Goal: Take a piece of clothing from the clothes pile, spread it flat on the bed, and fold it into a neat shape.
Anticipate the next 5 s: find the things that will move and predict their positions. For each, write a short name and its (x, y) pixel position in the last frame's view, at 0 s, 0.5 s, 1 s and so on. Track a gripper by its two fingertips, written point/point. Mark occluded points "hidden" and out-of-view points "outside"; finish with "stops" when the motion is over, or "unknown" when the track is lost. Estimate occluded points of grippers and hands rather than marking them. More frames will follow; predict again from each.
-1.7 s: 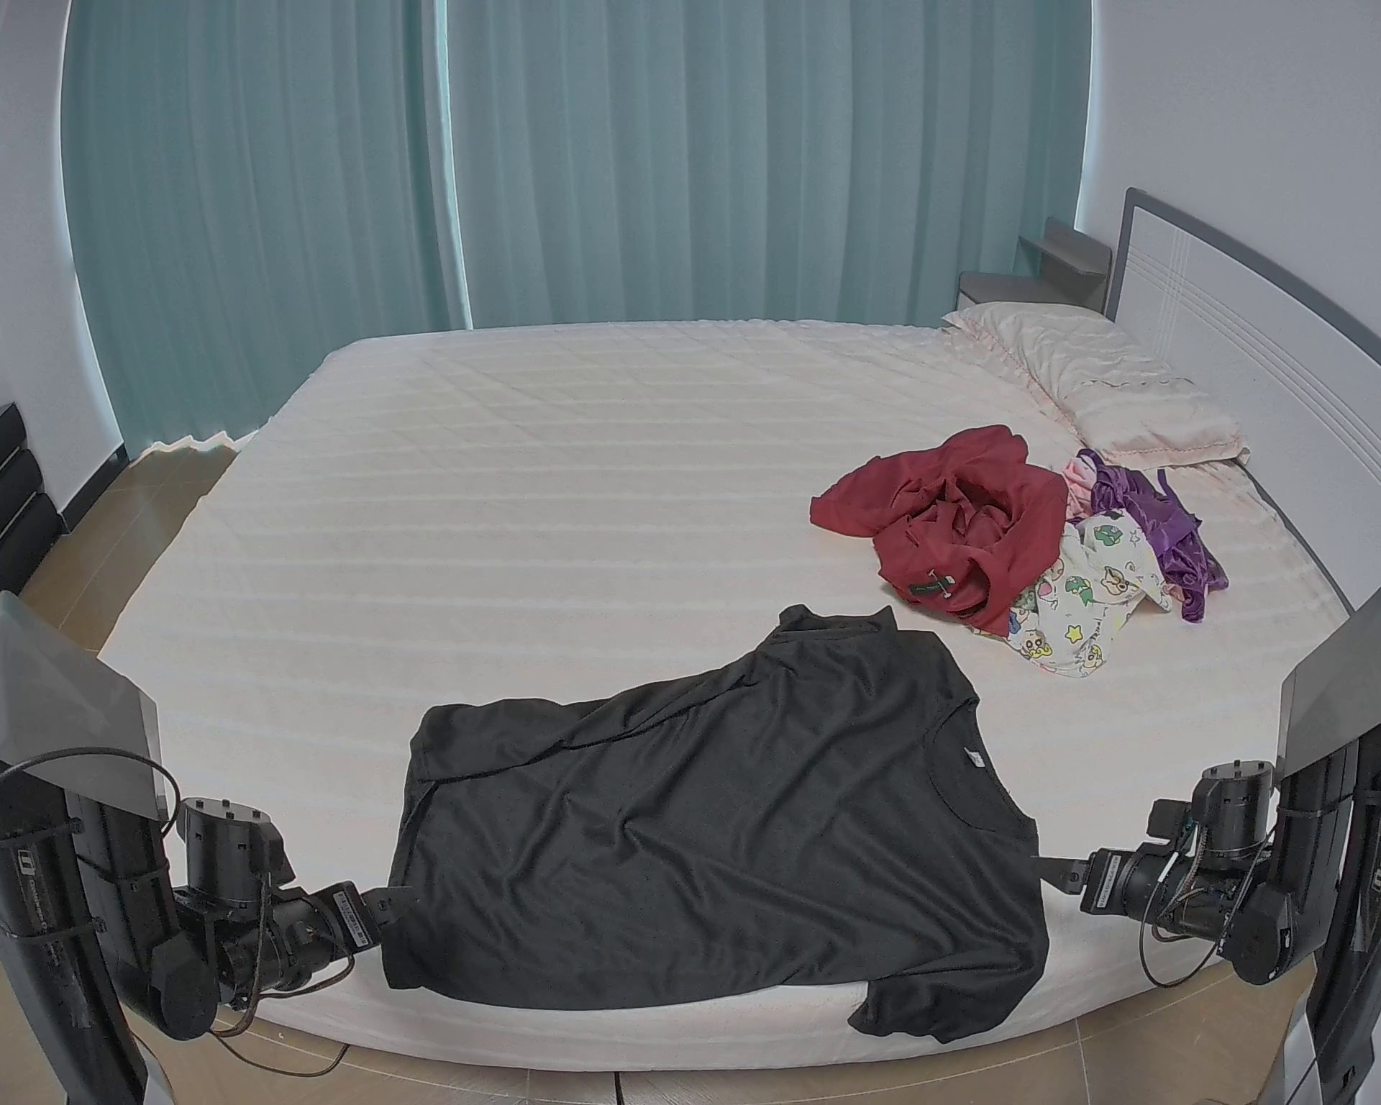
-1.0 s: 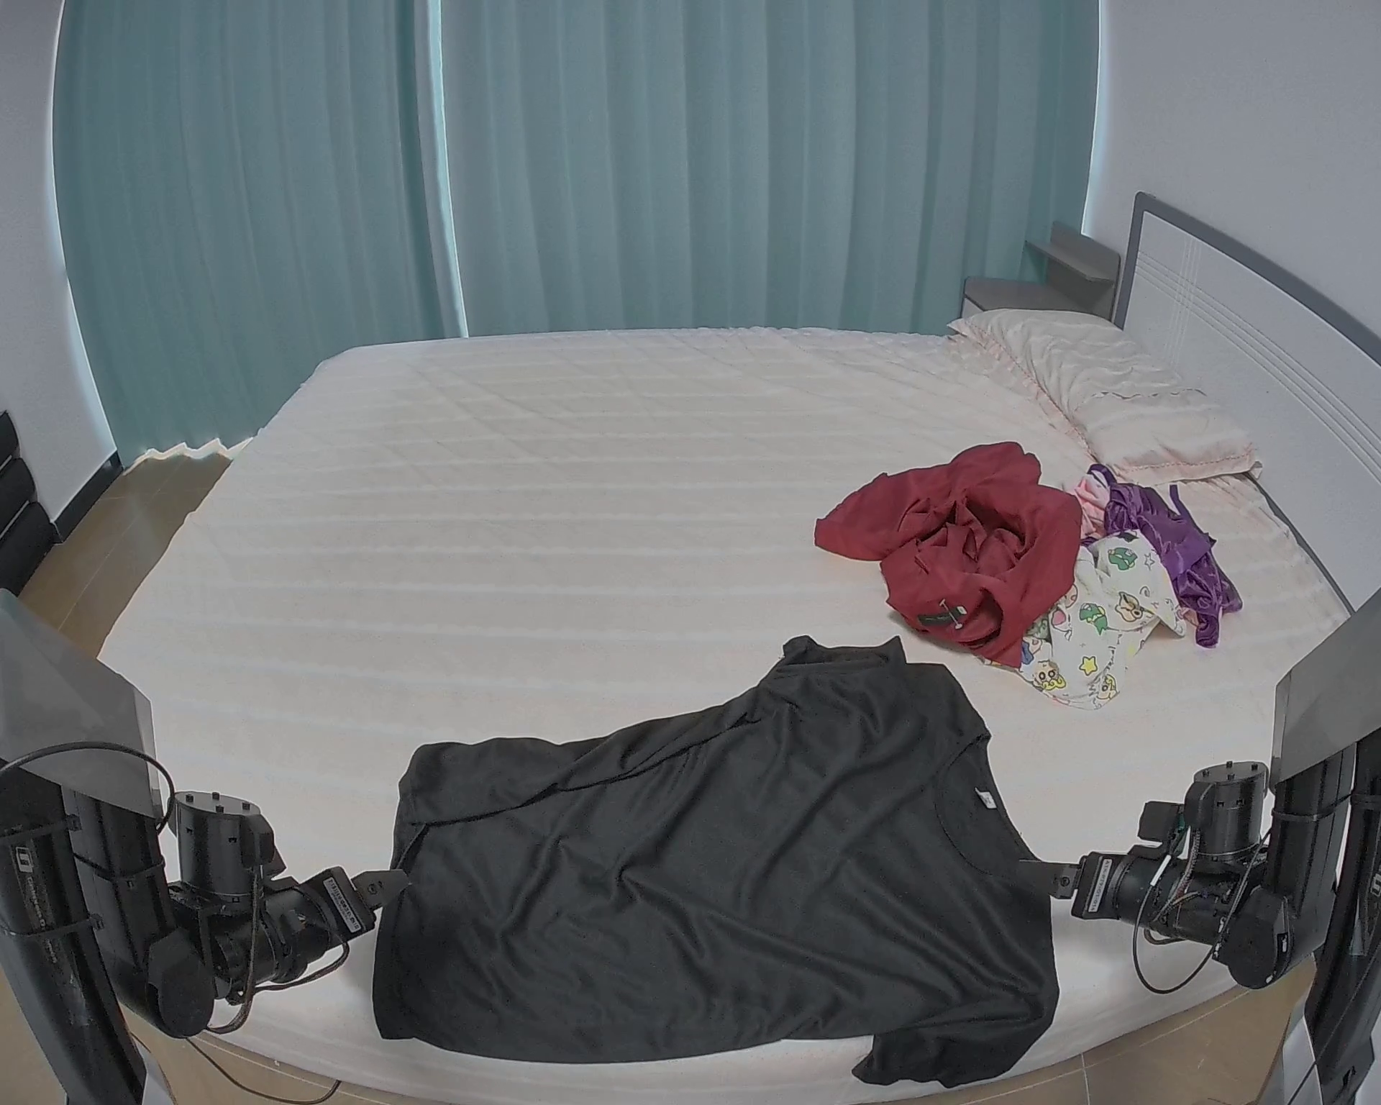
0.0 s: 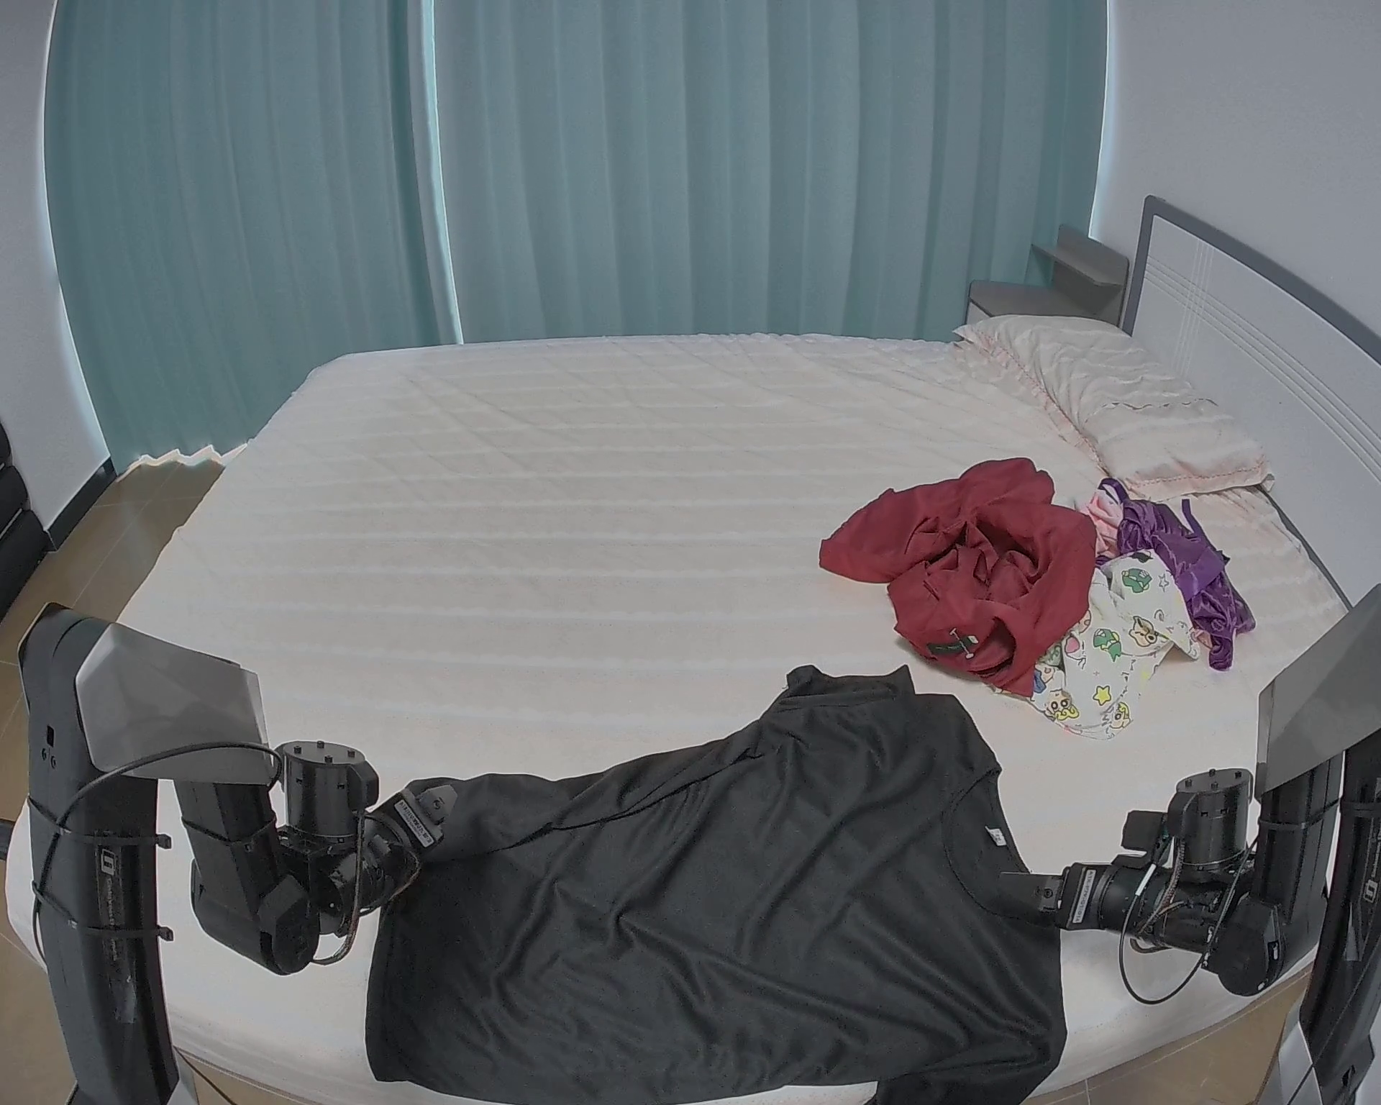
black t-shirt: (744, 911) (744, 911) (738, 908) (727, 903) (716, 898) stops
robot's left gripper: (381, 842)/(448, 794) (414, 808)/(418, 805) (385, 705)/(388, 702) (367, 691)/(369, 687) (341, 735)/(380, 672) (351, 762)/(404, 701) (375, 781)/(439, 738) (386, 724)/(390, 721) (383, 737)/(397, 727) (373, 755)/(433, 708) (389, 755)/(443, 722)
robot's right gripper: (1005, 877)/(1077, 878) (1005, 878)/(1076, 879) (1004, 878)/(1076, 880) (1002, 885)/(1074, 886) (999, 872)/(1071, 875) (964, 753)/(1033, 766) (937, 703)/(1004, 725) (920, 687)/(986, 708) (901, 682)/(966, 704) stops

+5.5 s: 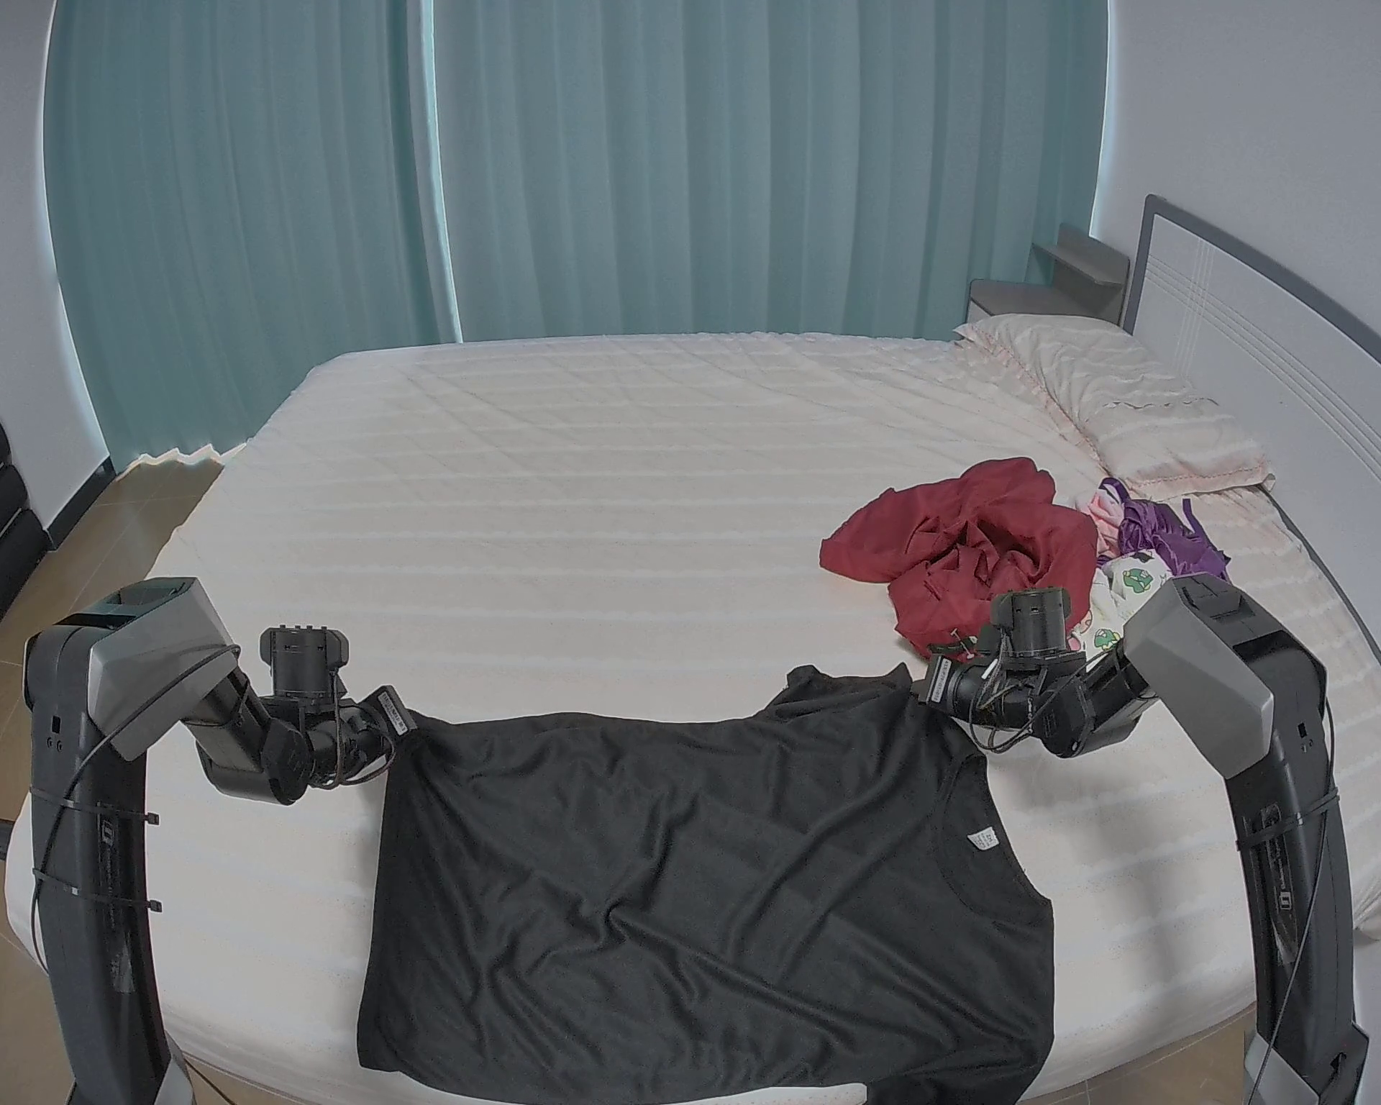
black t-shirt: (716, 896) (716, 879) (718, 881) (718, 883) (717, 875) (716, 872) (714, 869) (712, 868) (712, 868) (712, 861) (712, 844)
robot's left gripper: (400, 728)/(403, 726) (384, 675)/(387, 672) (364, 706)/(419, 657) (391, 728)/(437, 692) (414, 698)/(417, 695) (393, 658)/(396, 655) (391, 661)/(395, 658) (384, 654)/(387, 651) (385, 658)/(388, 655) stops
robot's right gripper: (918, 686)/(922, 687) (955, 649)/(959, 651) (953, 672)/(957, 674) (931, 679)/(972, 700) (924, 670)/(983, 700) (924, 664)/(982, 694) (935, 654)/(941, 656) (943, 639)/(950, 642) (905, 664)/(967, 690) (929, 653)/(933, 654) (934, 606)/(937, 608)

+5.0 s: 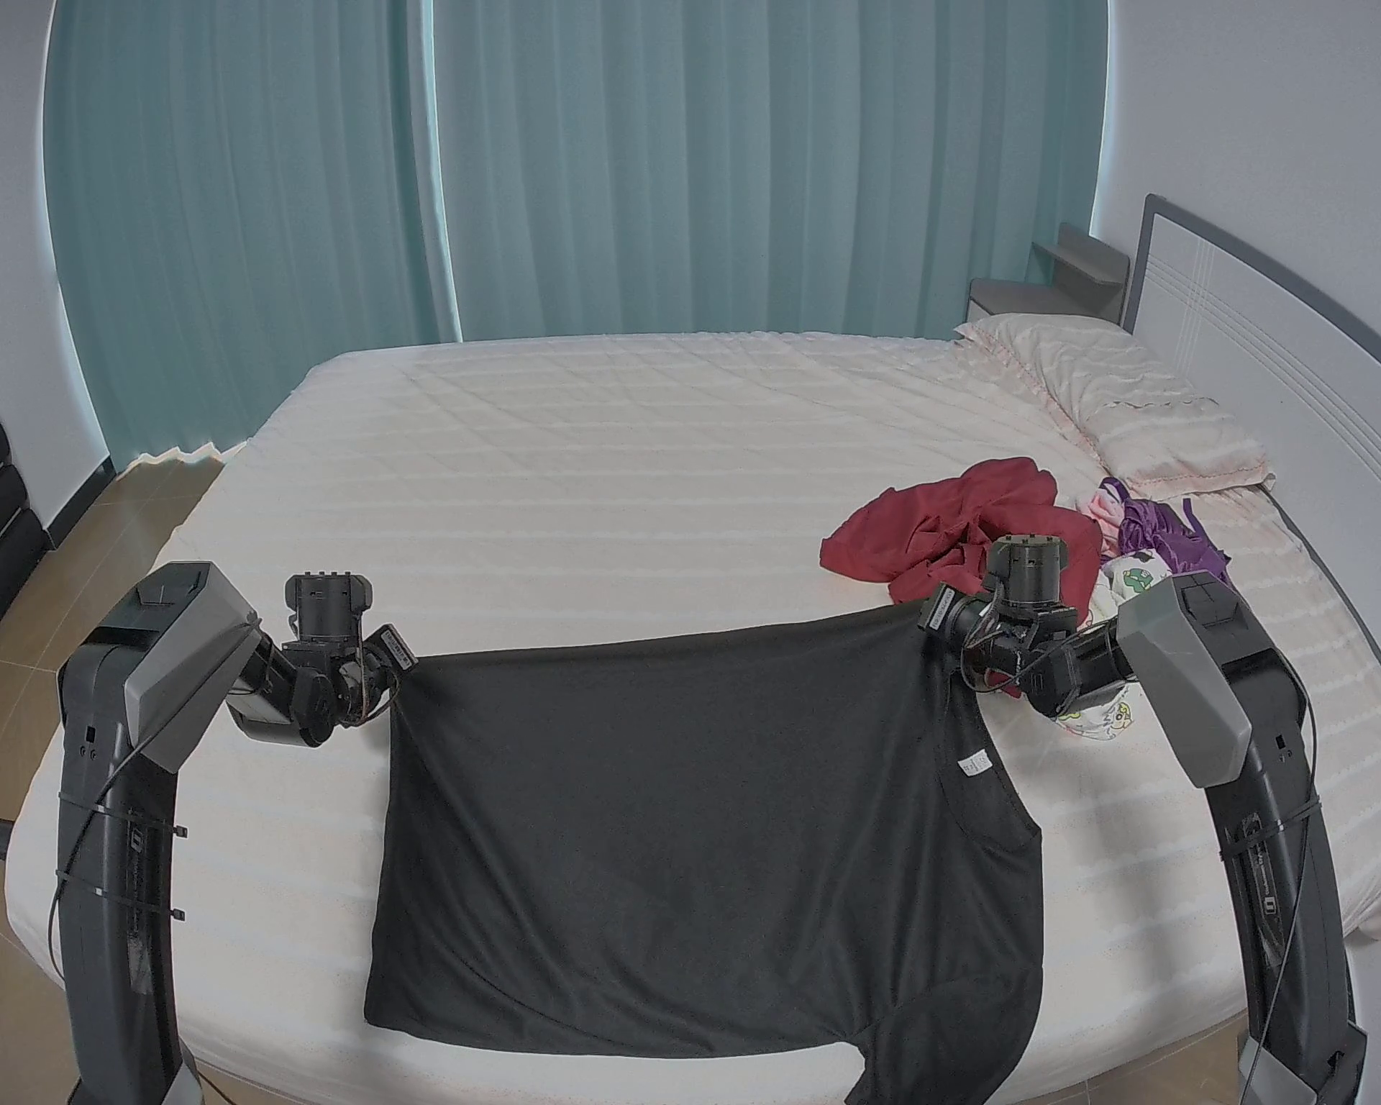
black t-shirt: (712, 844) (712, 850) (712, 850) (712, 850) (716, 795) (715, 759) stops
robot's left gripper: (382, 666)/(385, 663) (367, 699)/(423, 658) (343, 711)/(406, 662) (351, 817)/(421, 763) (380, 915)/(450, 862) (376, 937)/(448, 887) (386, 901)/(458, 851) (420, 887)/(424, 884) (410, 909)/(414, 906) (386, 901)/(456, 853) (410, 880)/(415, 876)
robot's right gripper: (934, 606)/(937, 608) (910, 614)/(957, 637) (926, 658)/(989, 689) (954, 728)/(1022, 759) (992, 811)/(1054, 860) (991, 816)/(1047, 866) (986, 838)/(1042, 885) (981, 861)/(1039, 904) (971, 890)/(1034, 927) (967, 888)/(1031, 924) (964, 863)/(1028, 896)

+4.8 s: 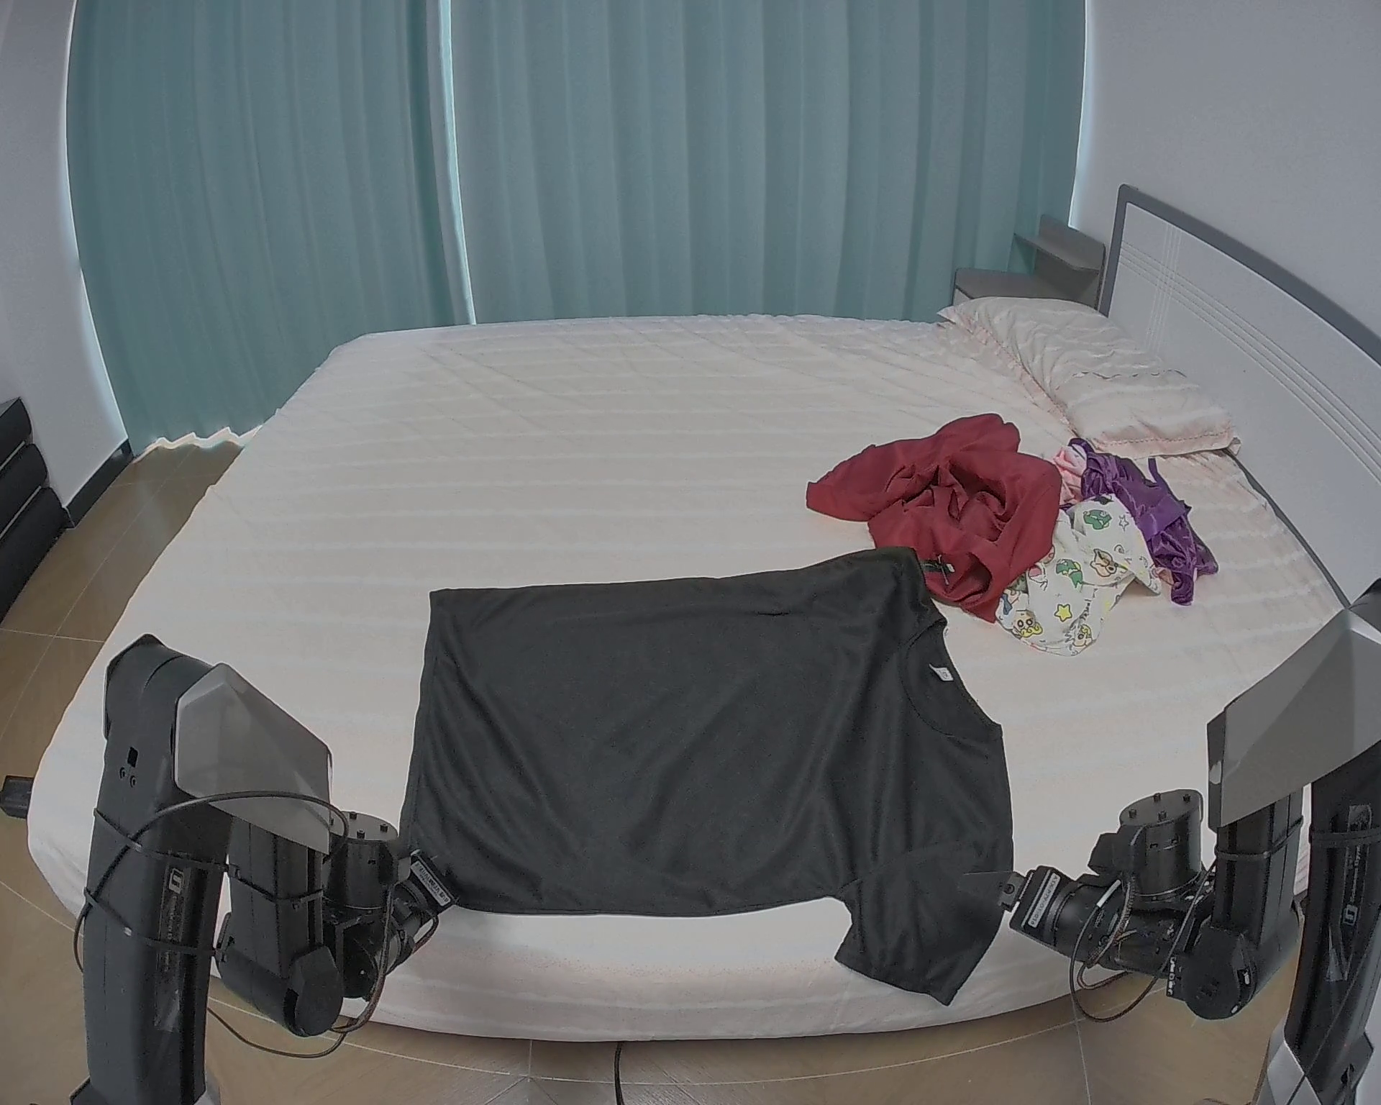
robot's left gripper: (403, 887)/(439, 862) (395, 908)/(400, 904) (394, 917)/(400, 914) (396, 919)/(402, 915) (396, 919)/(402, 915) (396, 920)/(402, 916) (396, 920)/(402, 917) (396, 920)/(401, 917) (395, 920)/(400, 916) (388, 922)/(394, 919) (376, 923)/(383, 921)
robot's right gripper: (966, 881)/(1030, 916) (962, 840)/(1028, 865) (948, 831)/(997, 845) (975, 778)/(979, 778) (970, 773)/(1038, 787) (973, 864)/(1042, 871) (919, 907)/(991, 912) (908, 913)/(980, 918) (980, 948)/(984, 948) (1006, 971)/(1010, 971) (1037, 1000)/(1041, 999)

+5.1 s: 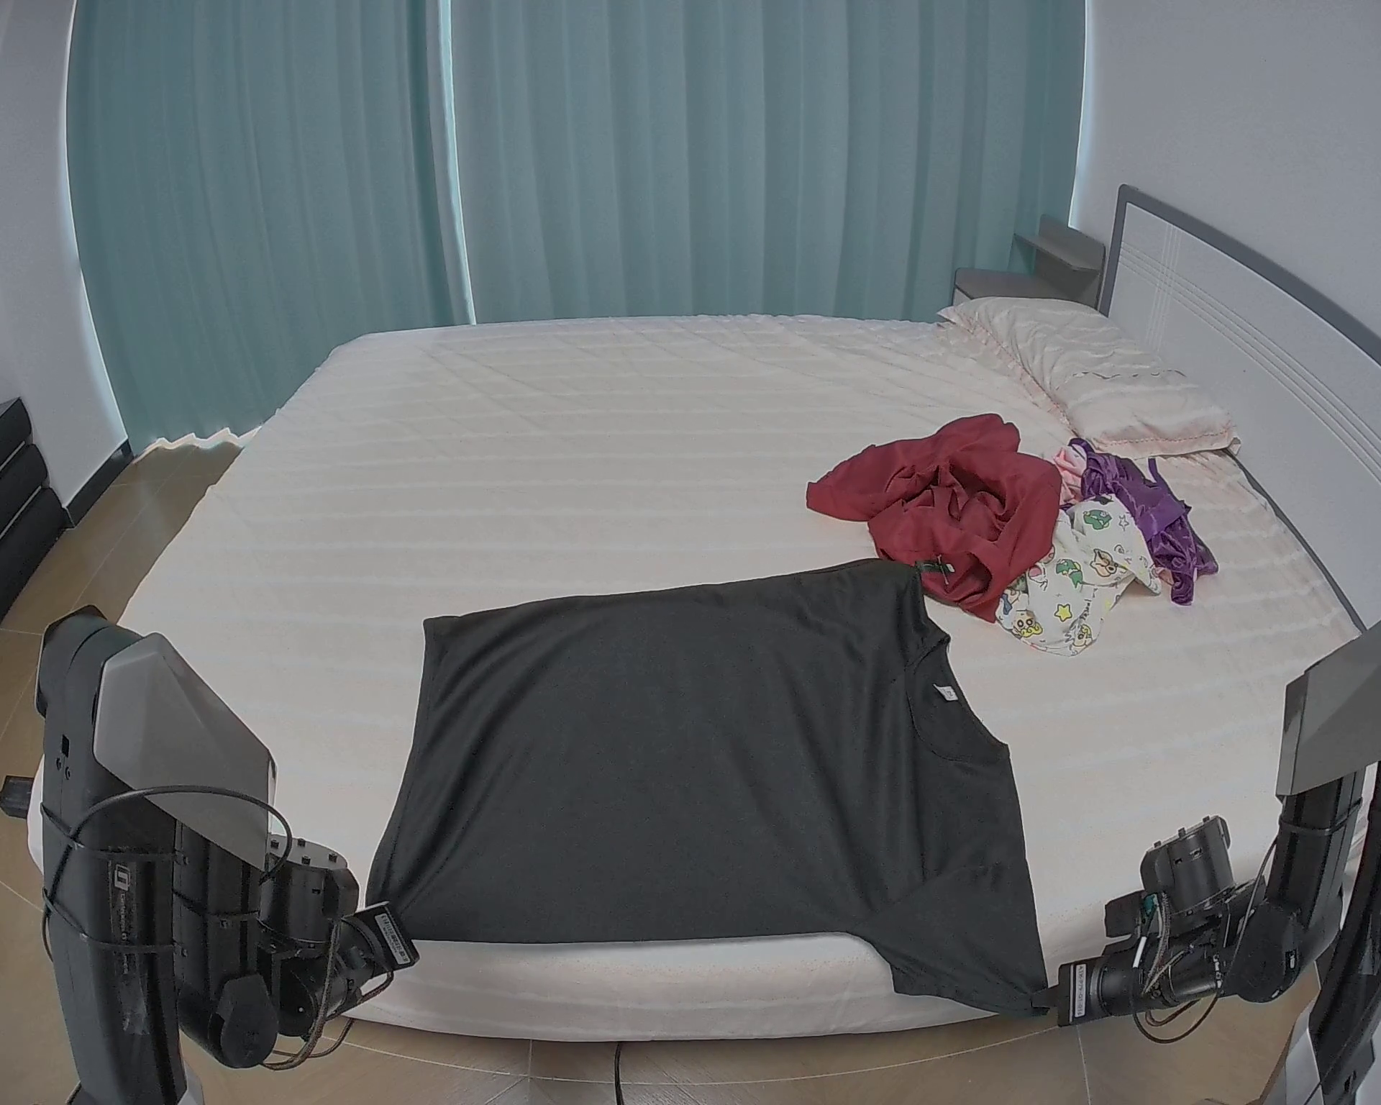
black t-shirt: (712, 775) (709, 807) (706, 821) (701, 797) (702, 777) (702, 768) stops
robot's left gripper: (375, 924)/(382, 922) (373, 998)/(381, 997) (376, 1035)/(385, 1035) (357, 948)/(364, 946) (361, 891)/(368, 888) (365, 846)/(371, 842) (376, 819)/(382, 815) (390, 824)/(395, 820) (360, 852)/(426, 800) (357, 874)/(410, 804) (357, 866)/(405, 794)
robot's right gripper: (1038, 999)/(1042, 998) (1049, 1012)/(1054, 1011) (1057, 1016)/(1061, 1015) (1049, 887)/(1053, 886) (1031, 763)/(1036, 763) (999, 688)/(1004, 688) (982, 678)/(986, 678) (964, 687)/(968, 689) (920, 690)/(980, 730) (889, 660)/(947, 722) (868, 652)/(931, 703)

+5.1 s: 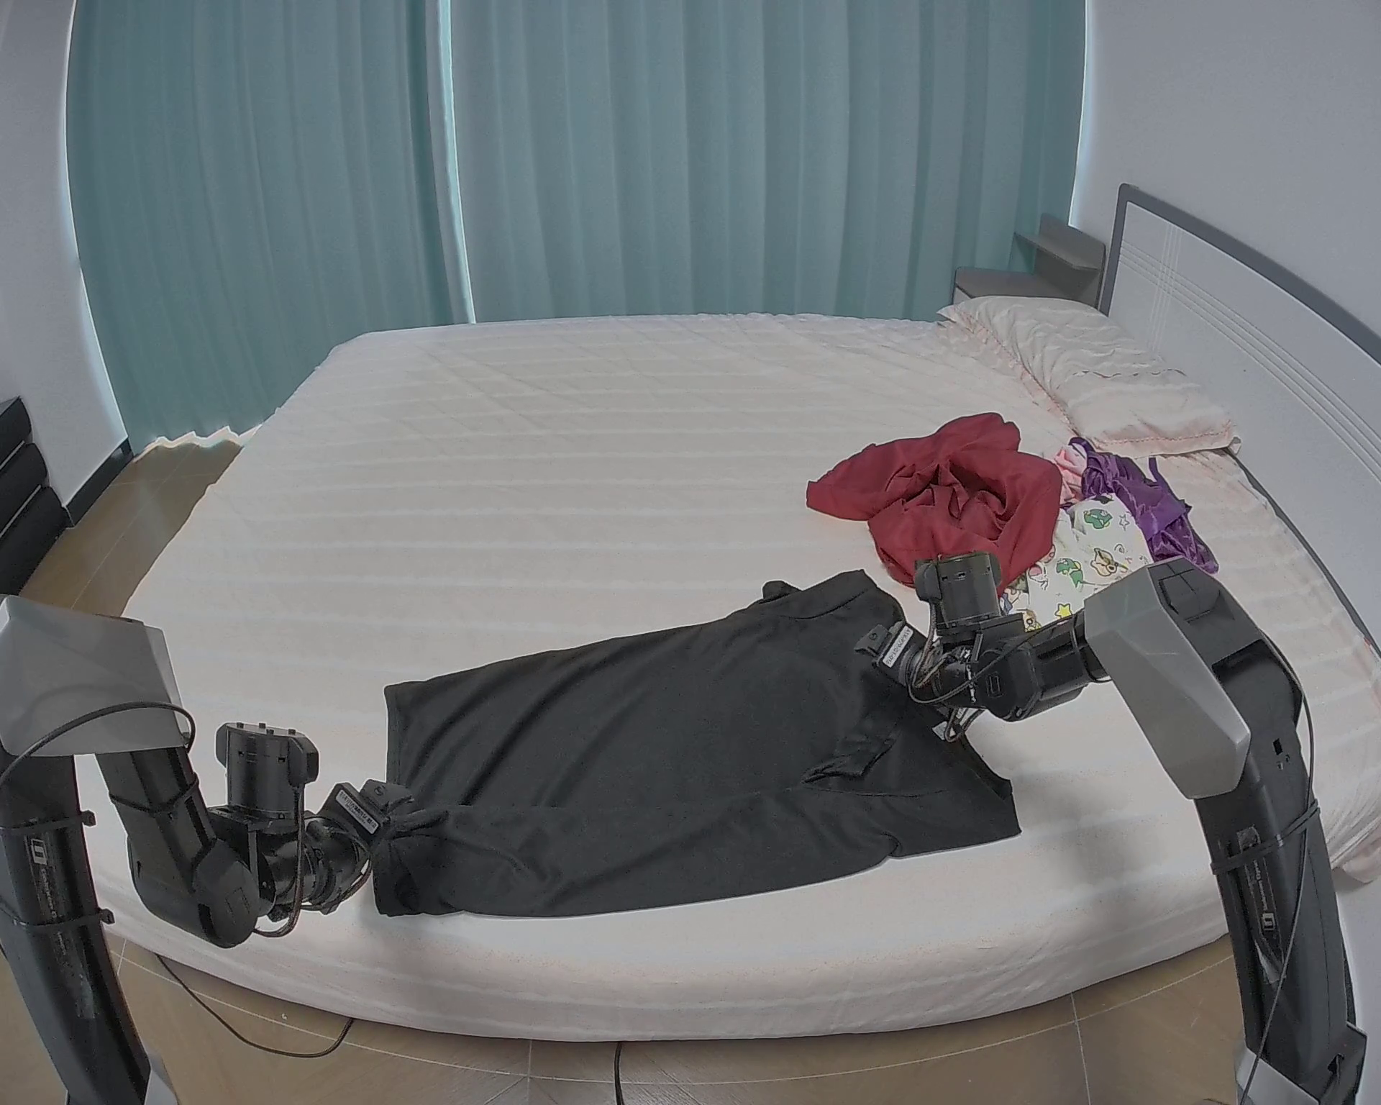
robot's left gripper: (357, 869)/(405, 797) (357, 872)/(405, 799) (356, 874)/(405, 801) (356, 874)/(405, 802) (356, 875)/(405, 802) (356, 876)/(405, 804) (357, 873)/(405, 801) (363, 823)/(421, 760) (393, 827)/(419, 807) (397, 808)/(400, 805) (392, 809)/(396, 806)
robot's right gripper: (864, 647)/(929, 697) (895, 675)/(899, 678) (915, 692)/(919, 694) (932, 711)/(936, 714) (957, 761)/(961, 763) (953, 819)/(976, 827) (923, 787)/(1005, 815) (912, 778)/(990, 806) (927, 770)/(1004, 789) (922, 771)/(997, 774) (928, 772)/(990, 775)

